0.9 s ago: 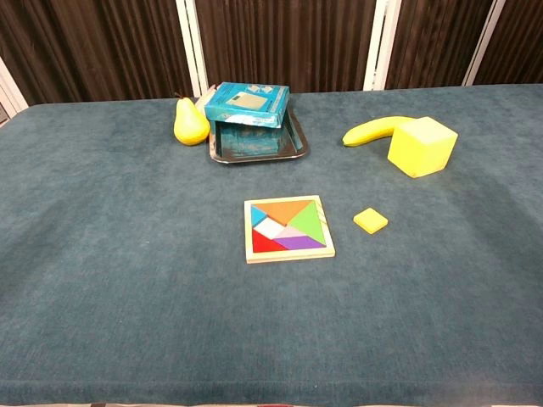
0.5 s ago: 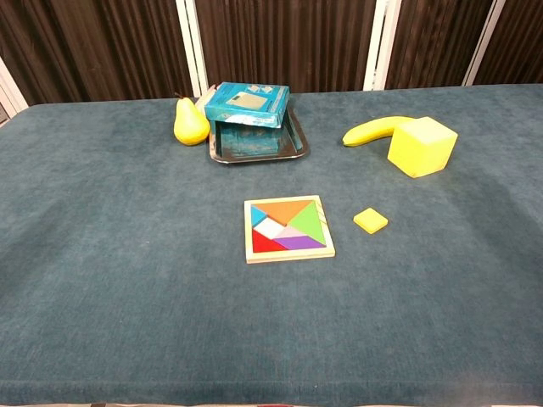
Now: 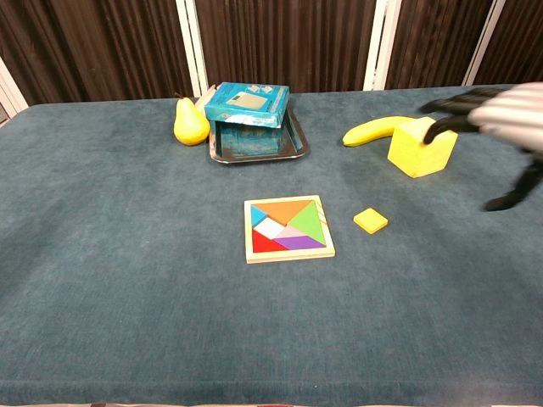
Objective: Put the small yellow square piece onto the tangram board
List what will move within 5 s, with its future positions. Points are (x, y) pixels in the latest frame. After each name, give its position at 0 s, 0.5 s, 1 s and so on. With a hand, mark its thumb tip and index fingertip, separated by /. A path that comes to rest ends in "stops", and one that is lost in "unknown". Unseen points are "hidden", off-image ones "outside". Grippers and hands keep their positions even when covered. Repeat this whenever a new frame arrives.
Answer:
small yellow square piece: (371, 220) (371, 220) (371, 220) (370, 221) (360, 214) (315, 208) (269, 215) (275, 218) (274, 222) (270, 225) (269, 227)
right robot hand: (486, 207)/(426, 142) (411, 224)/(375, 192) (391, 226)/(363, 203) (384, 229)/(361, 208) (371, 223)/(351, 205) (325, 217)/(305, 198) (280, 224)/(260, 205) (285, 227)/(265, 208) (284, 230)/(264, 212) (280, 230)/(257, 210) (279, 229)/(251, 205)

